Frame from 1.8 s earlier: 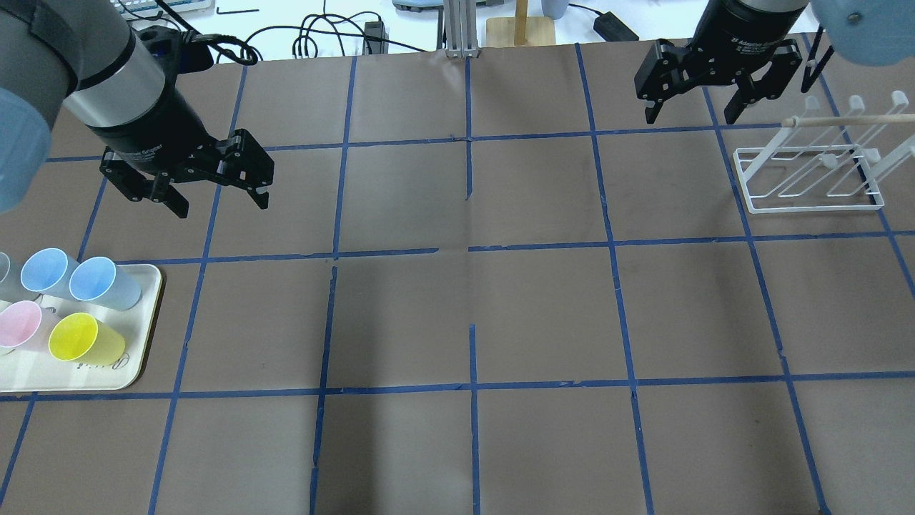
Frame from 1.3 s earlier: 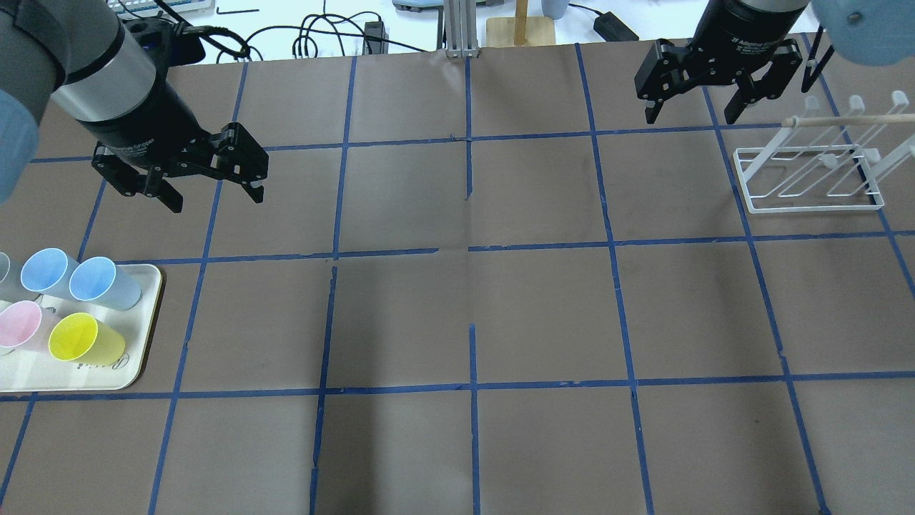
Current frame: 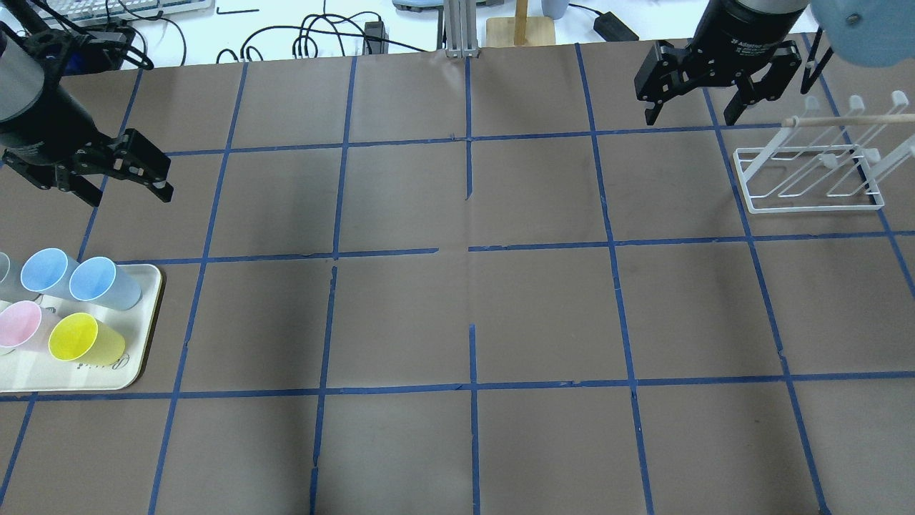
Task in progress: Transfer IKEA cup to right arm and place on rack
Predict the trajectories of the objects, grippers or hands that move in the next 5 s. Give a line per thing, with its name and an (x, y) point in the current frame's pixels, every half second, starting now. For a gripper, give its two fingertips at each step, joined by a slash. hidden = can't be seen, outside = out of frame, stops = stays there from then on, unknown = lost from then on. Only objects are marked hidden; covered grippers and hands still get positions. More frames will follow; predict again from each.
light blue cup: (104, 283) (104, 283) (104, 283) (104, 283) (104, 283) (104, 283) (104, 283) (105, 280) (108, 273) (118, 256) (164, 217)
robot's left gripper: (101, 201)/(166, 197) (45, 206)/(95, 219) (23, 228)/(60, 247) (44, 233)/(74, 255) (68, 230)/(94, 255) (77, 229)/(97, 258) (77, 237)/(94, 267) (86, 243)/(101, 270) (101, 257)/(103, 260) (105, 244)/(106, 246) (145, 211)/(146, 212)

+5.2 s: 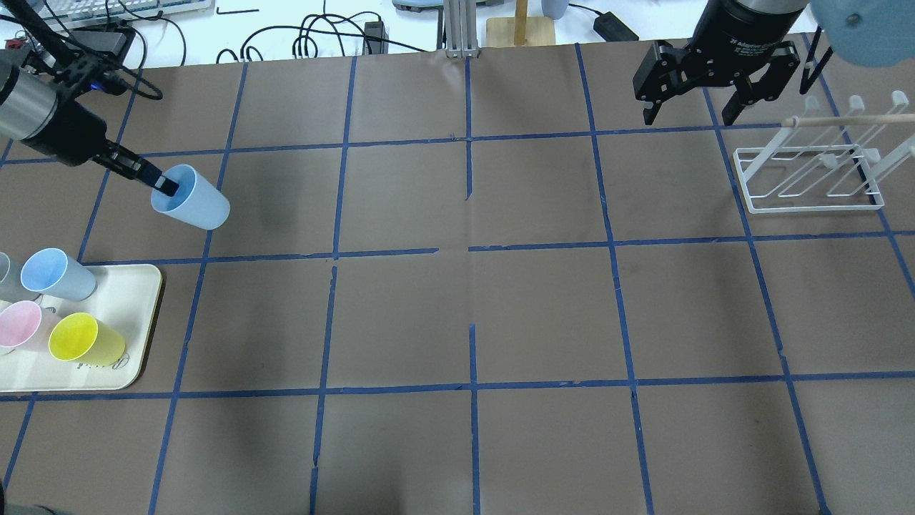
light blue cup: (190, 197) (307, 145) (420, 114) (498, 107) (550, 110) (550, 78) (547, 65) (554, 70) (564, 73) stops
robot's left gripper: (175, 190)/(176, 191) (285, 146)/(286, 145) (397, 137)/(398, 135) (482, 138)/(482, 135) (529, 143)/(530, 140) (533, 115)/(533, 112) (531, 105)/(531, 101) (539, 108)/(539, 105) (549, 112)/(549, 109) stops
robot's right gripper: (650, 119)/(722, 120) (654, 117)/(726, 119) (671, 94)/(739, 106) (686, 56)/(733, 94) outside/(700, 54) outside/(669, 57) (642, 5)/(641, 74) outside/(615, 69) (615, 5)/(612, 76) (607, 28)/(604, 96) (588, 34)/(588, 102)

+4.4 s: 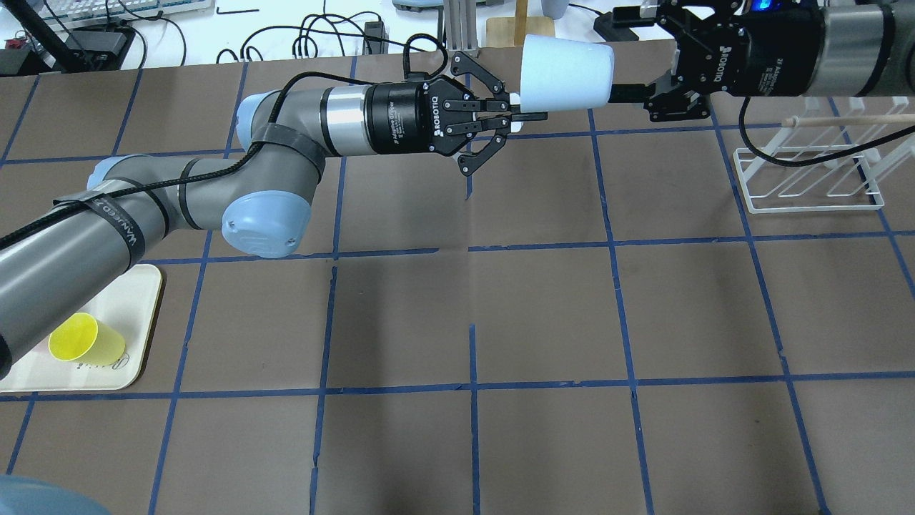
light blue cup: (566, 73) (566, 73) (566, 72) (566, 72) (564, 71) (566, 74) (570, 81) (575, 89) (649, 128) (770, 144) (827, 149)
robot's left gripper: (550, 112)/(550, 109) (550, 112)/(550, 109) (549, 111)/(549, 108) (549, 111)/(549, 108) (549, 111)/(549, 108) (548, 113)/(548, 106) (535, 140)/(534, 64) (495, 140)/(492, 61) (428, 122)/(426, 51) (396, 87)/(406, 23) (365, 120)/(400, 79)
robot's right gripper: (609, 19)/(606, 89) (596, 33)/(594, 101) (581, 35)/(582, 101) (581, 37)/(581, 95) (580, 41)/(581, 89) (583, 35)/(583, 82) (582, 34)/(583, 81) (587, 38)/(592, 83) (645, 96)/(674, 120) (764, 123)/(811, 124) (840, 125)/(889, 121)

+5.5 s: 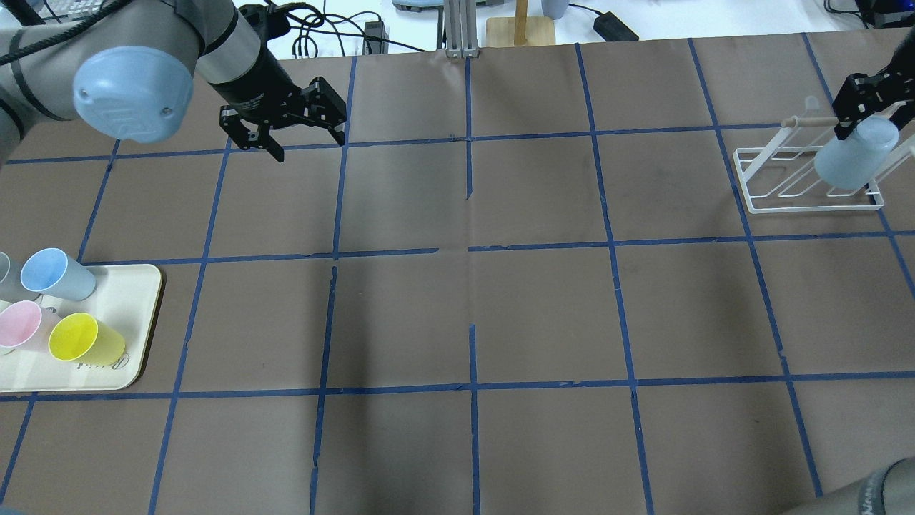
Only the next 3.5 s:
light blue cup: (855, 154) (840, 156) (824, 166) (815, 176) stops
robot's left gripper: (286, 156)/(341, 141) (221, 183)/(289, 176) (192, 205)/(263, 199) (191, 224)/(263, 218) (198, 225)/(270, 218) stops
robot's right gripper: (844, 132)/(889, 128) (828, 134)/(870, 131) (810, 133)/(850, 131) (807, 125)/(860, 123) (831, 102)/(898, 99) (792, 103)/(868, 103) (668, 118)/(746, 120) (629, 134)/(706, 136)

